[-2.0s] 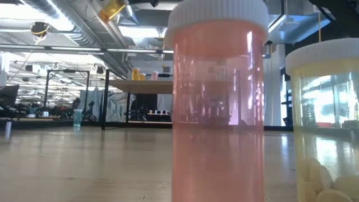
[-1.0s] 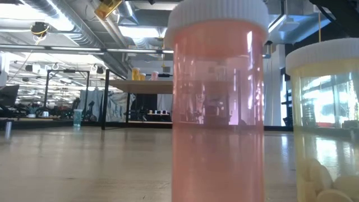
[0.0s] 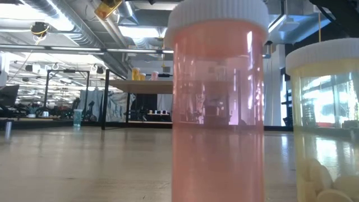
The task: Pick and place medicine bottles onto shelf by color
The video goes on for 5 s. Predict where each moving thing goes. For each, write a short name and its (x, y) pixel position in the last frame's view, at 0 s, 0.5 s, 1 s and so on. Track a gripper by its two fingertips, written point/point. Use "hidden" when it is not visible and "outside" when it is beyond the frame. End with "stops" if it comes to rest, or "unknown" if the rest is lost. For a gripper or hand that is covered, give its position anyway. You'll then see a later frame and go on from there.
tall orange pill bottle: (109, 6) (109, 6) (108, 7) (112, 10) (115, 13) (115, 22) (117, 39) (125, 52) (131, 59) (130, 64) (129, 68)
robot's left gripper: (112, 3)/(112, 1) (112, 3)/(111, 1) (110, 4)/(109, 2) (118, 8)/(118, 7) (120, 5)/(122, 4) (121, 17)/(123, 16) (122, 35)/(124, 35) (125, 49)/(127, 49) (136, 53)/(139, 53) (132, 65)/(134, 64) (131, 66)/(133, 66)
robot's right gripper: outside outside outside outside outside outside outside outside outside/(192, 8) stops

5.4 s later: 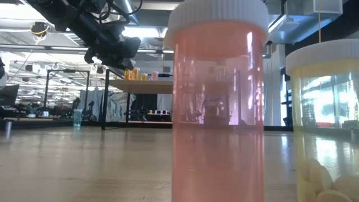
robot's left gripper: (130, 67)/(133, 67) (131, 68)/(134, 68) (130, 68)/(134, 67) (128, 68)/(136, 67) (128, 66)/(136, 65) (130, 61)/(139, 60) (127, 49)/(135, 48) (130, 23)/(137, 21) (113, 11)/(113, 3) (59, 17)/(52, 1) outside

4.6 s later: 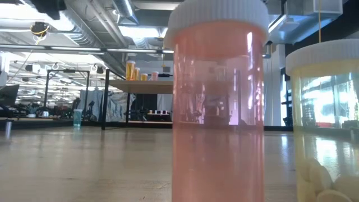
robot's left gripper: (50, 15)/outside outside outside outside outside outside outside outside outside outside outside
robot's right gripper: (190, 1)/(193, 9) outside/(191, 5) outside outside outside outside stops

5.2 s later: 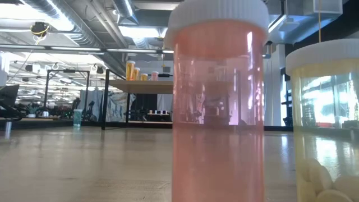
pink pill bottle: hidden hidden hidden hidden hidden hidden hidden (136, 4) (140, 22) (148, 46) (151, 60)
robot's left gripper: outside outside outside outside outside outside outside outside (139, 19)/(140, 16) (149, 48)/(150, 45) (151, 62)/(152, 60)
robot's right gripper: outside outside outside outside outside outside outside outside/(206, 7) (205, 13)/(210, 20) (208, 22)/(213, 28) (210, 27)/(214, 30)

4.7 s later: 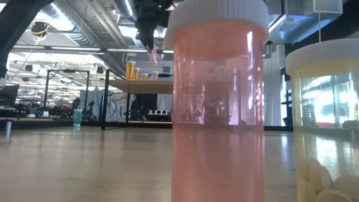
pink pill bottle: (151, 54) (151, 64) (152, 68) (152, 73) stops
robot's left gripper: (152, 53)/(152, 51) (151, 63)/(151, 61) (151, 66)/(152, 64) (152, 71)/(153, 69) (151, 73)/(152, 72) (152, 73)/(154, 72) (152, 74)/(154, 71) (151, 70)/(153, 67) (149, 60)/(151, 58) (136, 41)/(139, 39) (114, 41)/(117, 37)

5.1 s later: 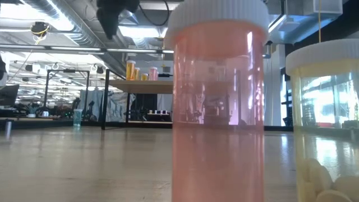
robot's left gripper: (109, 39)/(112, 34) (88, 39)/(94, 36) (85, 42)/(90, 39) (94, 19)/(94, 7) outside outside outside outside outside outside outside
robot's right gripper: (210, 26)/(213, 30) (210, 26)/(213, 30) (210, 26)/(213, 30) (210, 26)/(213, 30) (211, 25)/(212, 29) outside outside outside outside outside outside

